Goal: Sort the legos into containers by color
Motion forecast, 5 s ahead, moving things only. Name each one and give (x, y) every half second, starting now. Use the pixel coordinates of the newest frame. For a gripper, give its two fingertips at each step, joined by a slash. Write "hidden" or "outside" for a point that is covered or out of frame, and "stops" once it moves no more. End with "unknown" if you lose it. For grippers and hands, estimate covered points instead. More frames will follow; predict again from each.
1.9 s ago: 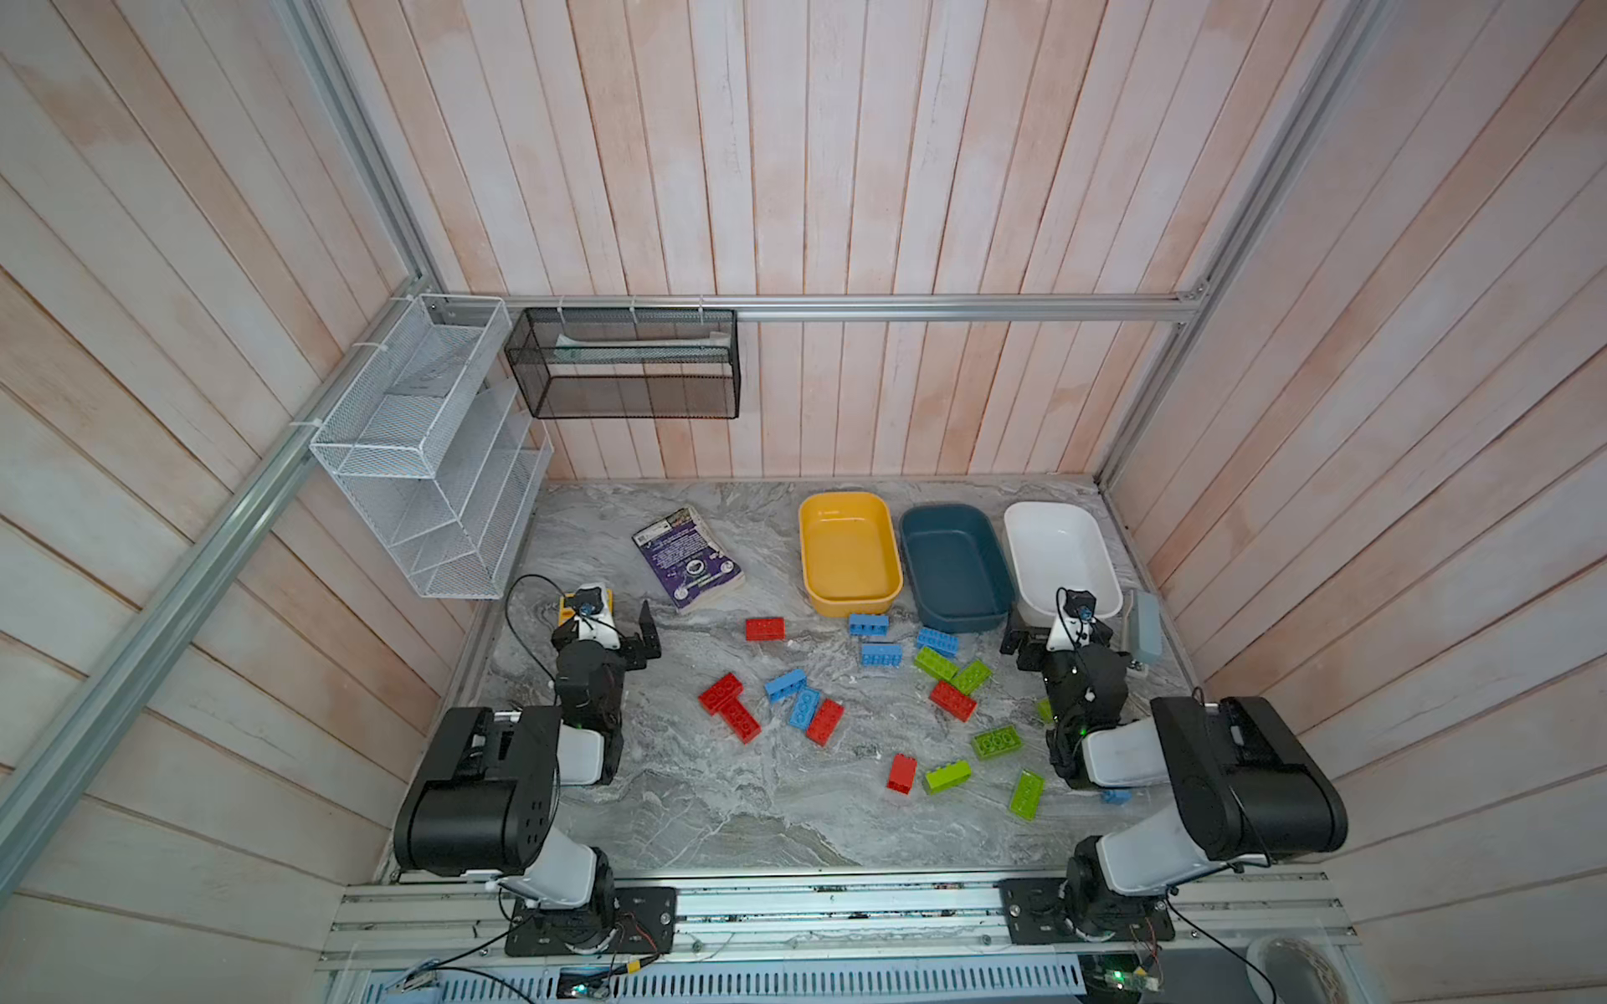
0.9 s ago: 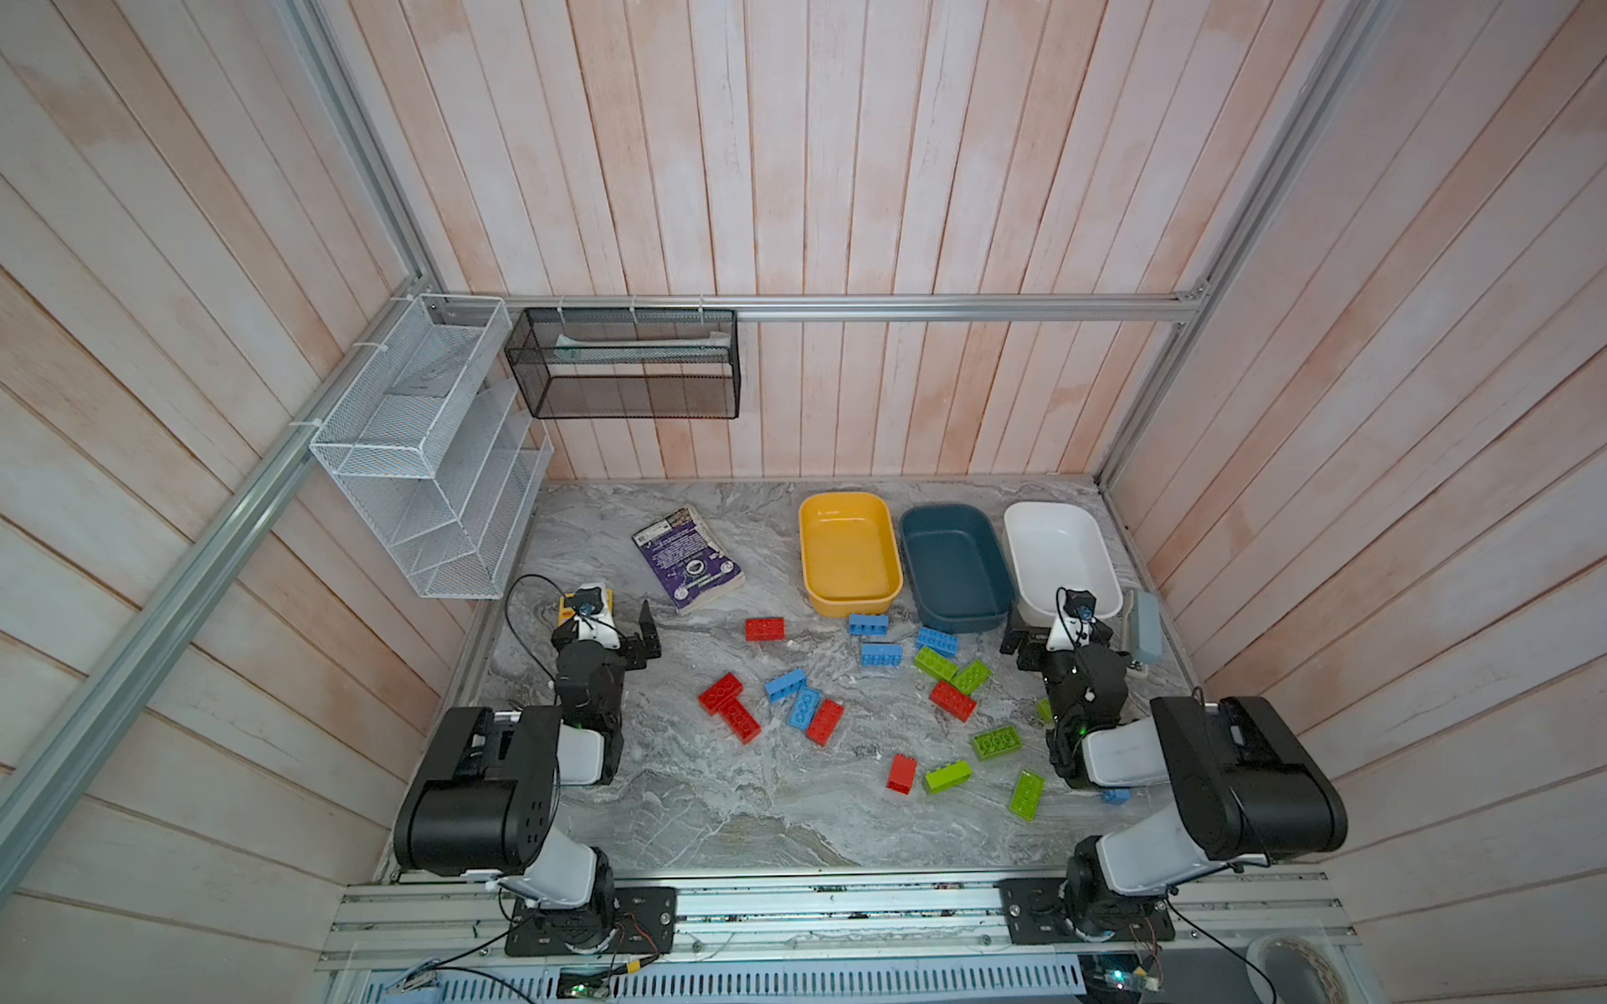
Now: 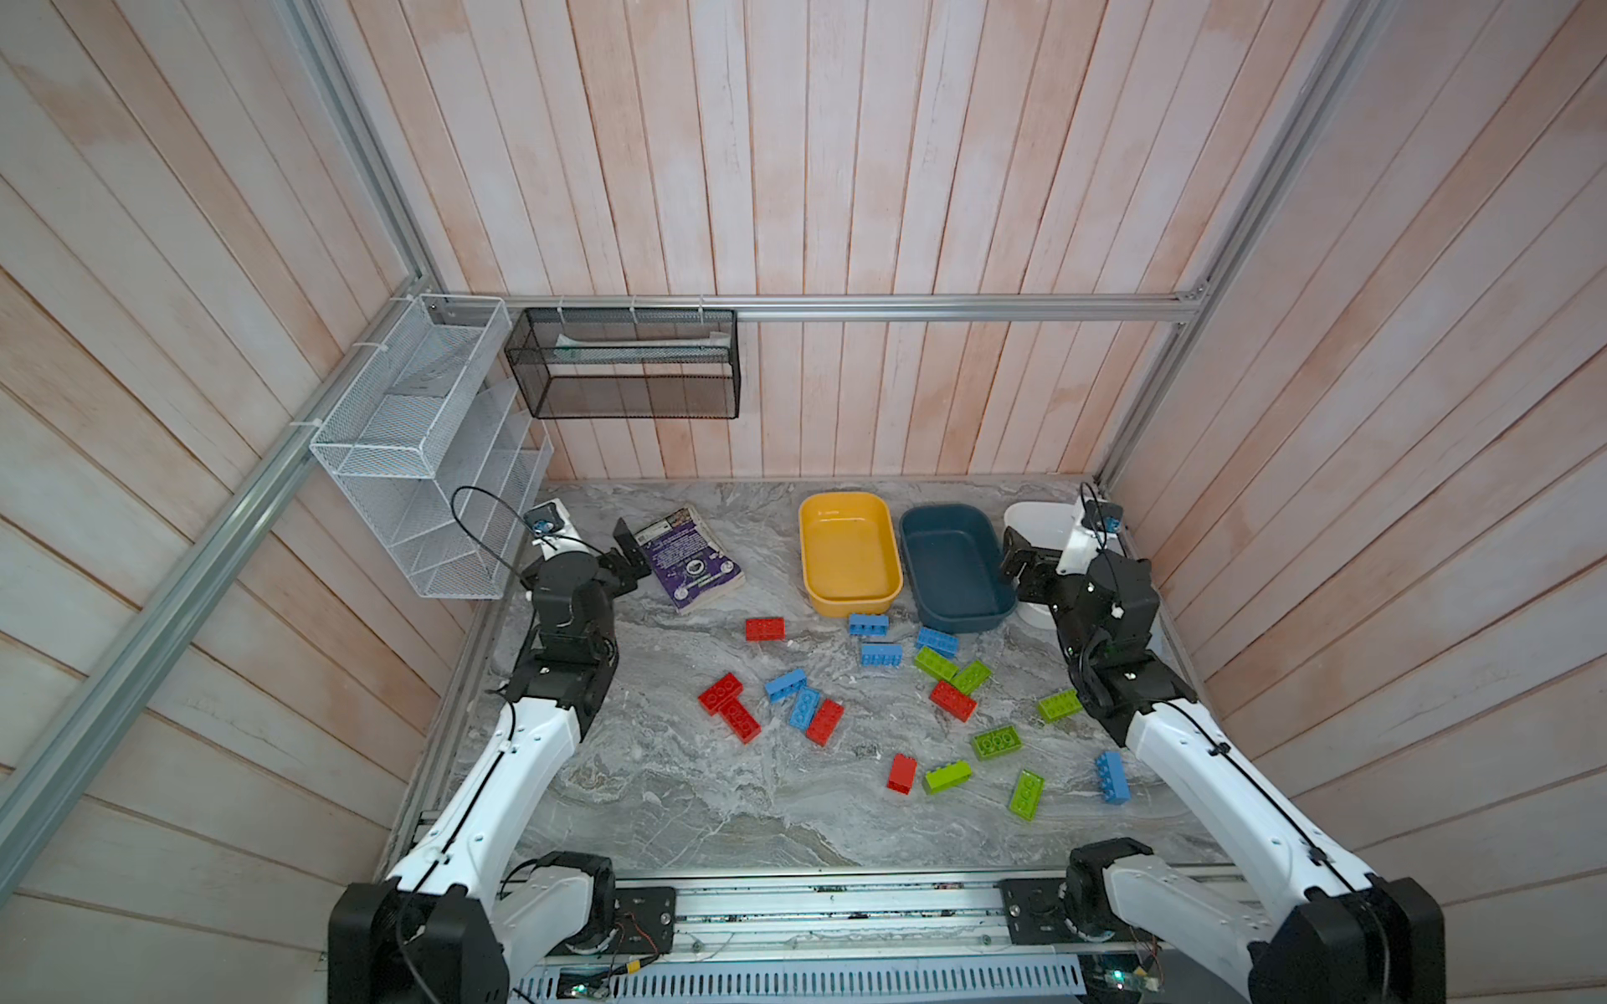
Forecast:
blue lego brick: (879, 653) (879, 653) (879, 653) hidden hidden hidden hidden hidden (839, 587) stops
left gripper: (588, 537)/(623, 517) (615, 595)/(645, 582) (633, 622)/(663, 615) (634, 624)/(666, 615) (635, 625)/(668, 615) (637, 625)/(670, 617) (644, 627)/(674, 623) (655, 630)/(684, 627) (691, 639)/(717, 644) (759, 658)/(772, 677) (784, 671)/(794, 693)
right gripper: (1007, 530)/(1035, 550) (886, 655)/(884, 620) (861, 685)/(856, 643) (852, 676)/(851, 636) (846, 666)/(849, 637) (848, 663)/(851, 633) (835, 596)/(835, 564) (829, 570)/(829, 539) (835, 579)/(834, 539) (881, 641)/(873, 601) (909, 671)/(898, 628)

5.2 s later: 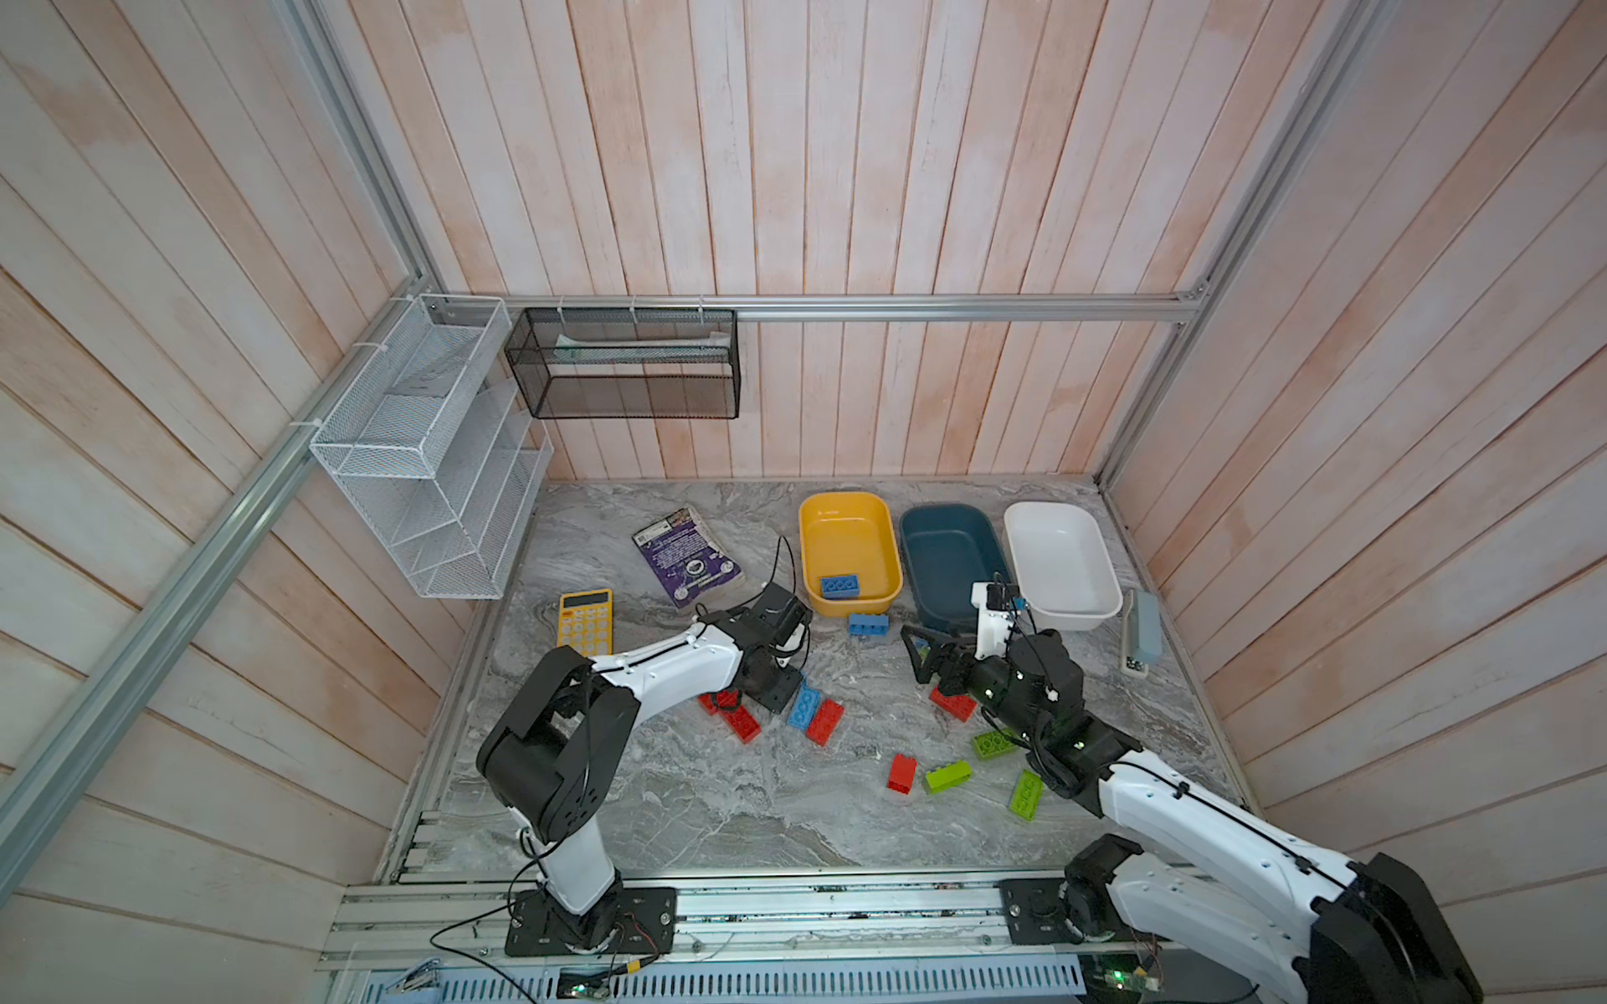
left gripper: (783, 675)/(794, 695) (781, 673)/(794, 693) (794, 640)/(806, 660) (831, 537)/(844, 557) (845, 537)/(851, 563) (834, 551)/(828, 590) (771, 622)/(763, 665) (761, 630)/(753, 673) (761, 632)/(753, 675) (761, 643)/(751, 688) (764, 668)/(754, 712)
right gripper: (916, 675)/(904, 630) (916, 675)/(904, 630) (914, 678)/(901, 633) (916, 675)/(904, 630) (907, 679)/(896, 634) (882, 681)/(873, 638) (846, 650)/(846, 612) (836, 645)/(841, 612) (837, 645)/(840, 620) (831, 645)/(834, 617) (832, 595)/(831, 566)

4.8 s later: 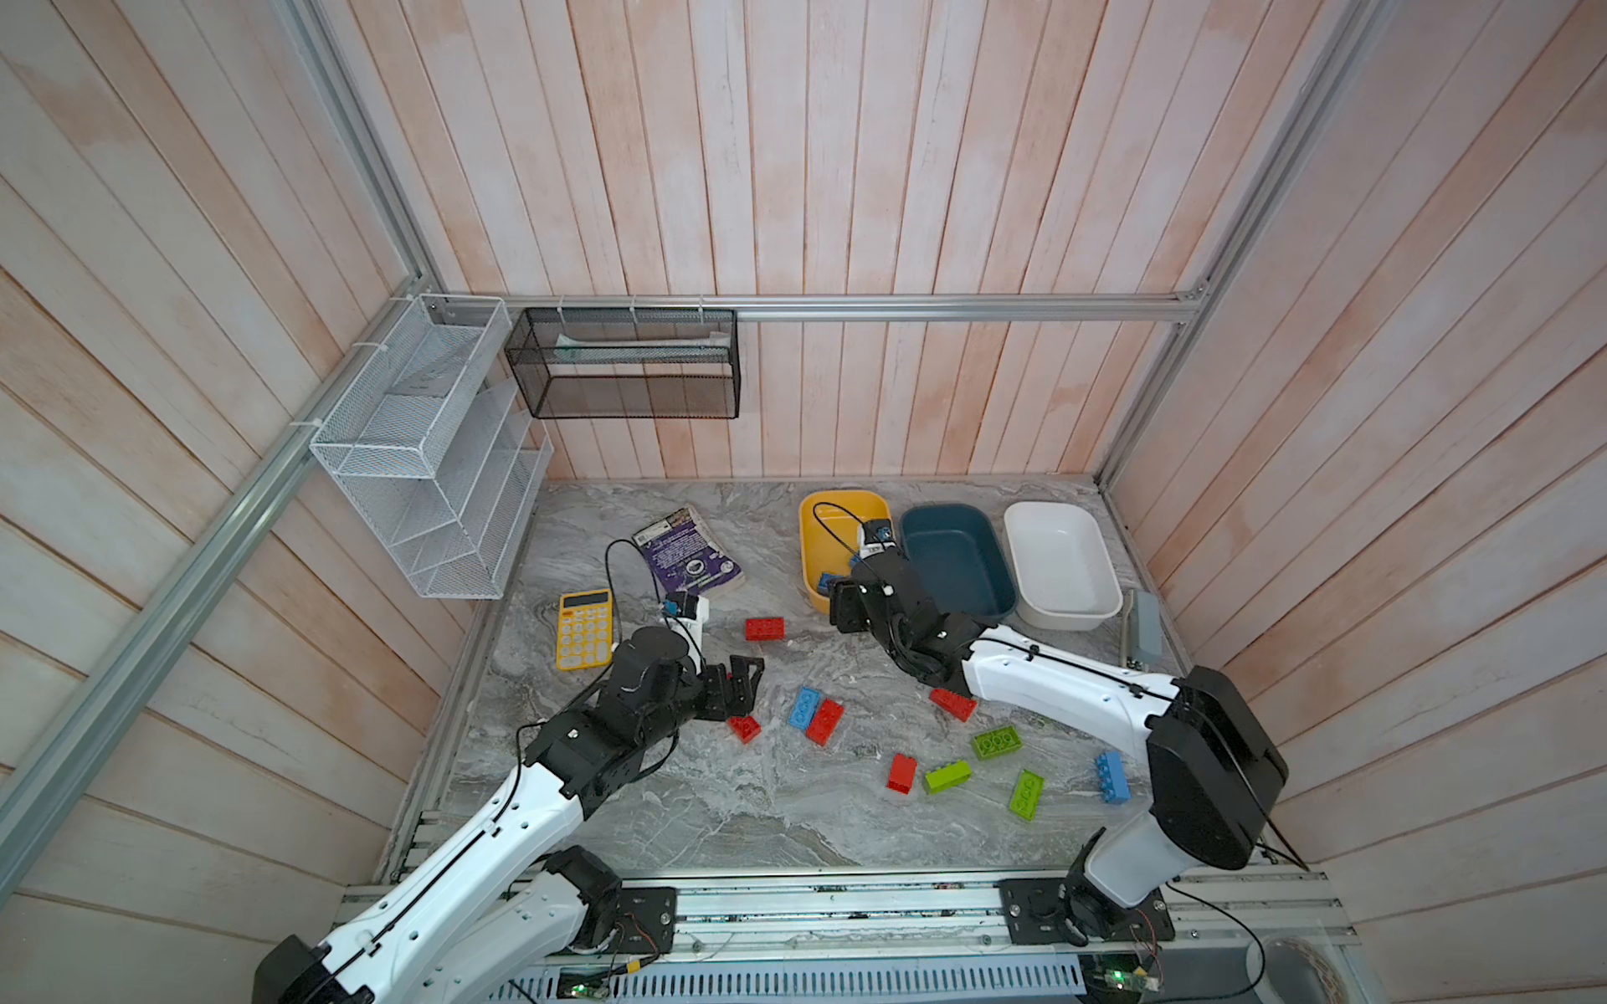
left gripper: (763, 658)/(753, 703) (766, 683)/(756, 725) (771, 685)/(758, 728) (799, 683)/(788, 723) (803, 688)/(796, 725) (819, 698)/(824, 728) (813, 703)/(821, 728) (817, 688)/(822, 713) (832, 612)/(839, 636) (842, 566)/(851, 587) (846, 540)/(859, 557)
right gripper: (834, 620)/(834, 592) (829, 557)/(826, 527) (821, 567)/(819, 532) (869, 597)/(864, 557) (914, 663)/(907, 617) stops

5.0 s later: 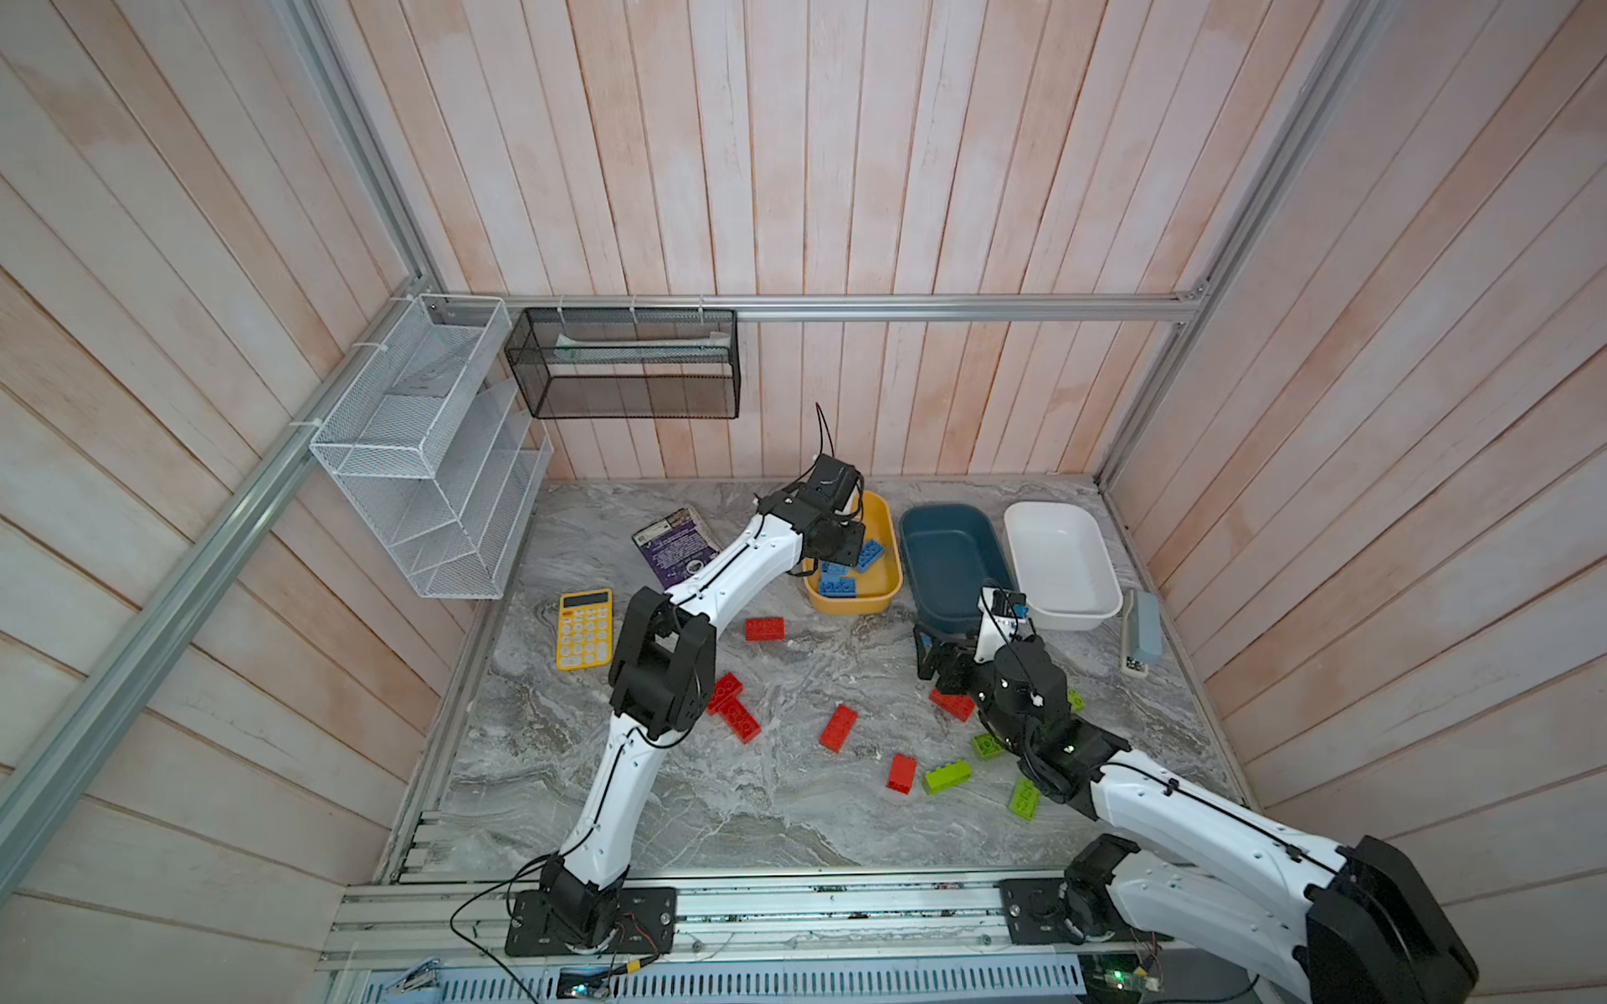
blue lego brick: (937, 640) hidden hidden hidden hidden hidden hidden hidden (864, 587) stops
left gripper: (846, 540)/(859, 557) (849, 537)/(841, 577) (791, 600)/(773, 645) (780, 622)/(761, 669) (768, 645)/(748, 693) (766, 645)/(748, 693) (766, 645)/(746, 693) (764, 647)/(744, 697) (777, 656)/(753, 706) (885, 704)/(854, 746) (1020, 743)/(986, 775)
right gripper: (921, 673)/(914, 627) (914, 643)/(924, 607) (894, 645)/(904, 610) (894, 646)/(904, 615) (894, 648)/(904, 620) (896, 650)/(904, 625) (879, 653)/(879, 625) (852, 588)/(852, 556) (838, 575)/(838, 536) (894, 505)/(882, 464) (919, 489)/(896, 441)

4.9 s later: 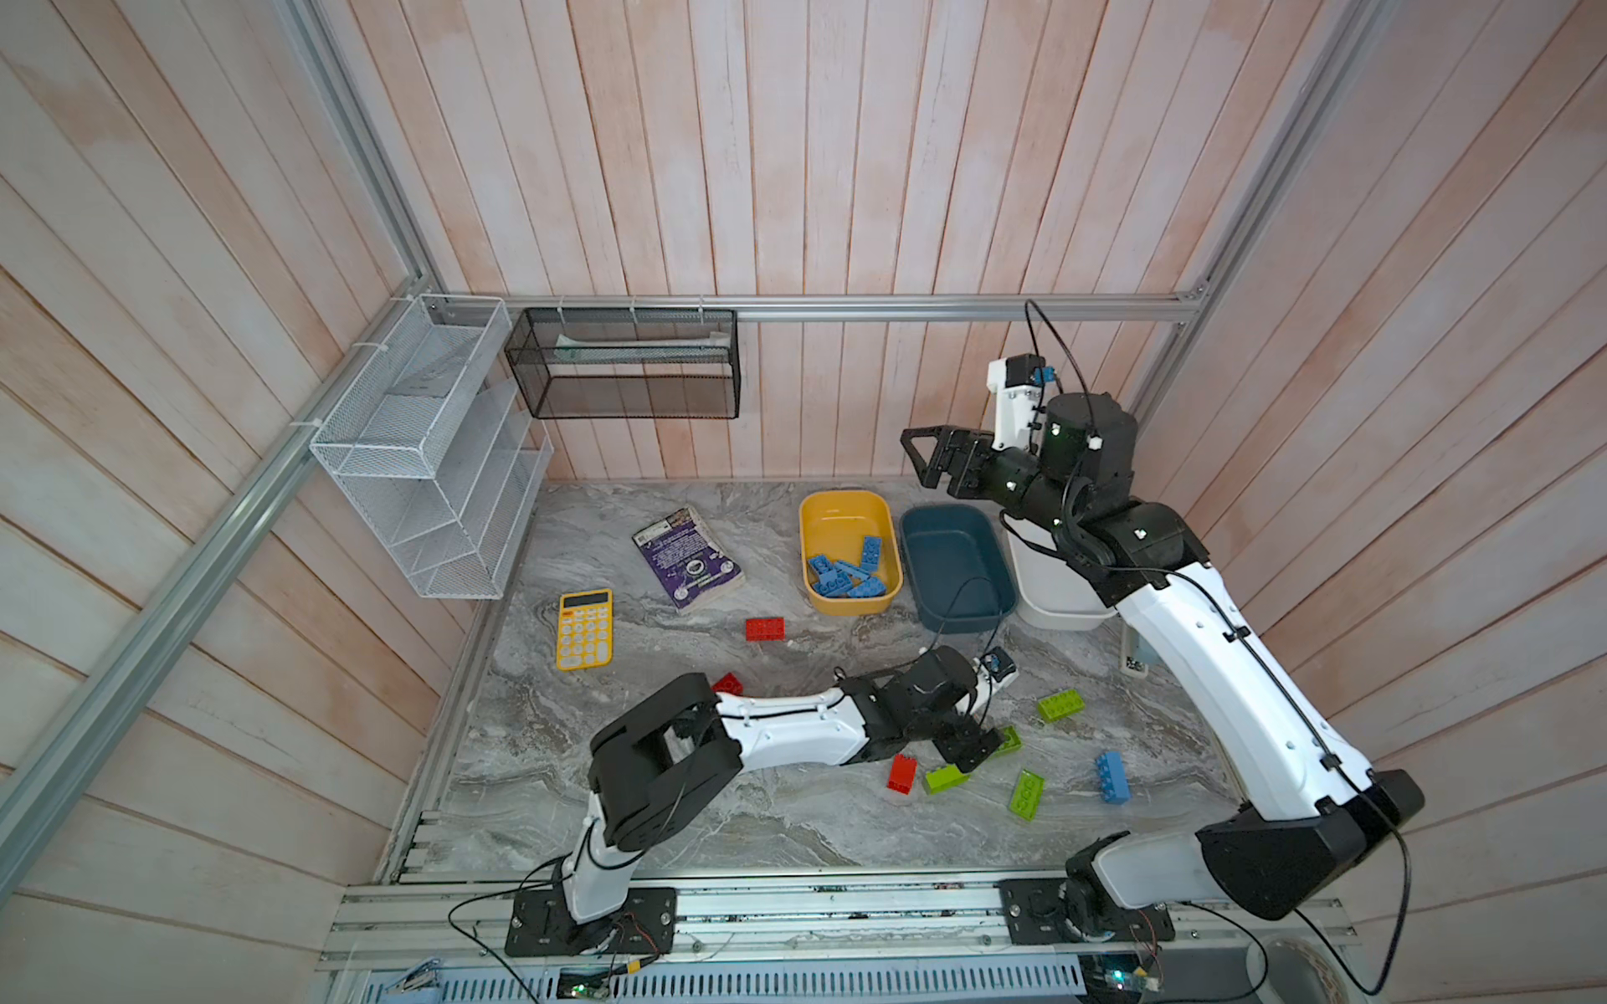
left gripper: (1002, 738)/(969, 771) (1095, 766)/(1054, 794) (1126, 777)/(1083, 803) (1135, 782)/(1090, 806) (1136, 790)/(1092, 811) (1125, 800)/(1086, 819) (1121, 796)/(1081, 813) (1091, 764)/(1055, 786) (1094, 762)/(1059, 785) (1113, 780)/(1079, 796) (1112, 781)/(1082, 794)
right gripper: (924, 482)/(901, 434) (898, 518)/(874, 470) (894, 539)/(869, 490) (897, 555)/(872, 506) (898, 567)/(873, 517) (895, 571)/(870, 523) (894, 574)/(869, 526) (900, 568)/(877, 521) (907, 559)/(886, 511) (909, 561)/(890, 513) (914, 568)/(896, 520)

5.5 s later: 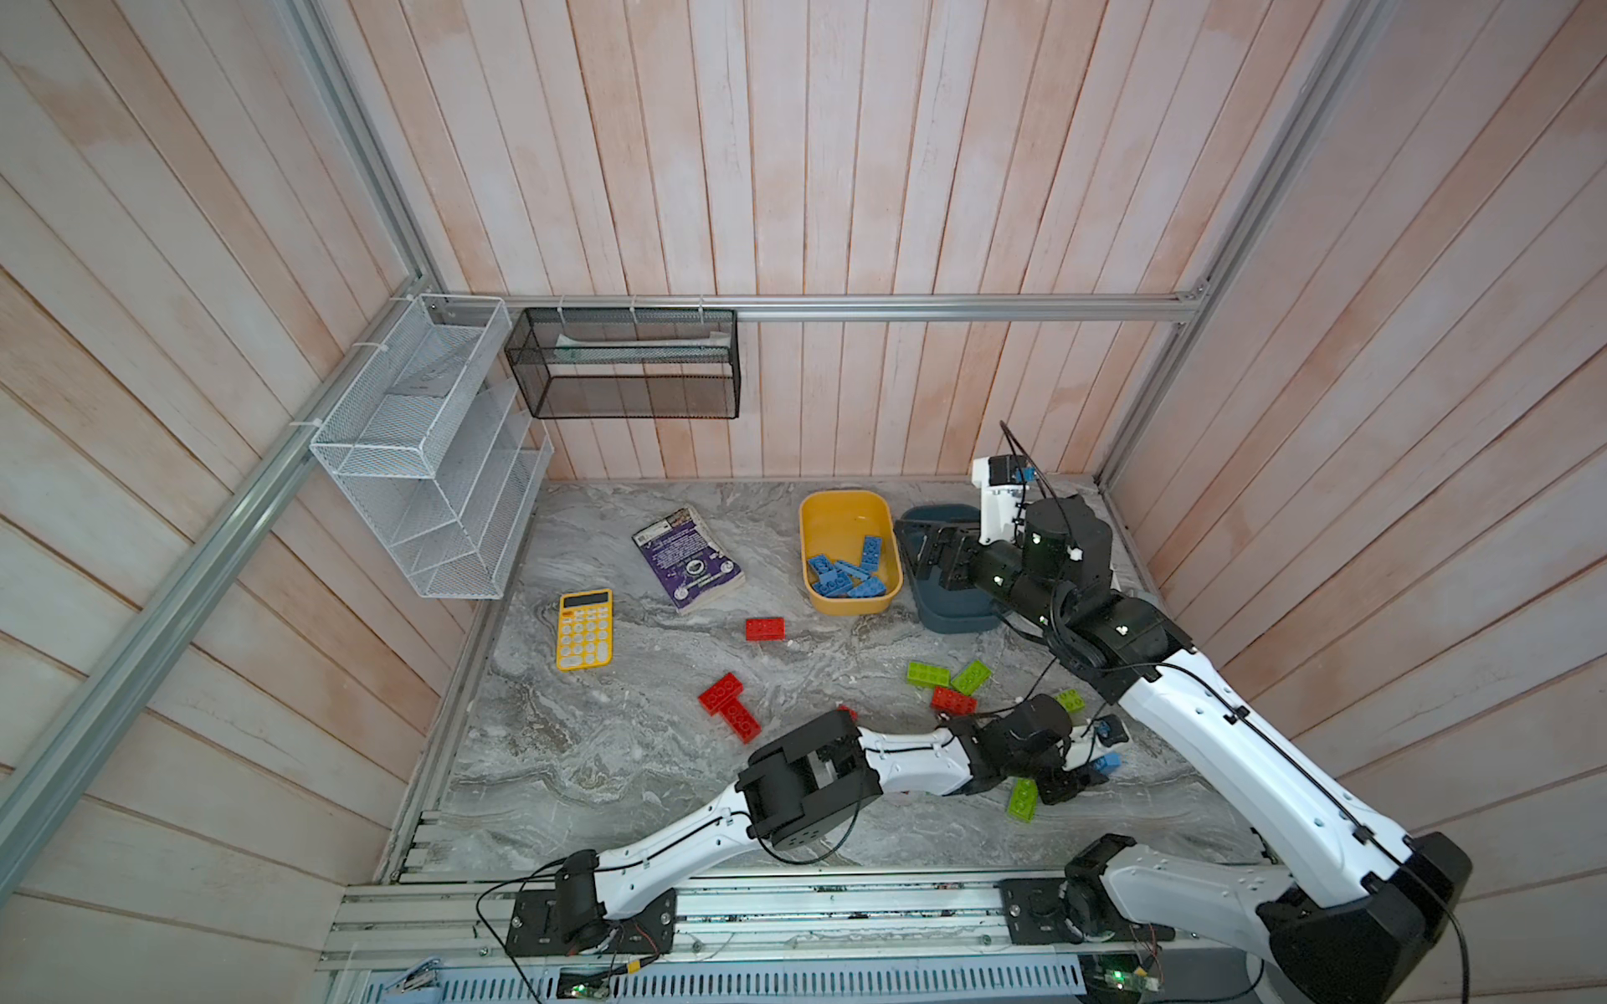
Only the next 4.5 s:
blue lego brick: (1102, 766) (1016, 706) (915, 608) (862, 556) (860, 565) stops
left gripper: (1102, 773)/(1077, 788) (1020, 719)/(1000, 735) (920, 625)/(906, 640) (866, 564)/(853, 580) (865, 550)/(856, 579) (820, 584)/(811, 629) (756, 629)/(748, 680) (722, 654)/(717, 706) (726, 665)/(721, 715) (738, 700)/(736, 740)
right gripper: (921, 572)/(904, 525) (945, 562)/(929, 514) (975, 573)/(964, 528) (988, 606)/(980, 564) (957, 649)/(947, 609) (889, 709)/(880, 666) (825, 742)/(819, 698) (799, 752)/(793, 713) (811, 756)/(803, 723) (899, 597)/(899, 567)

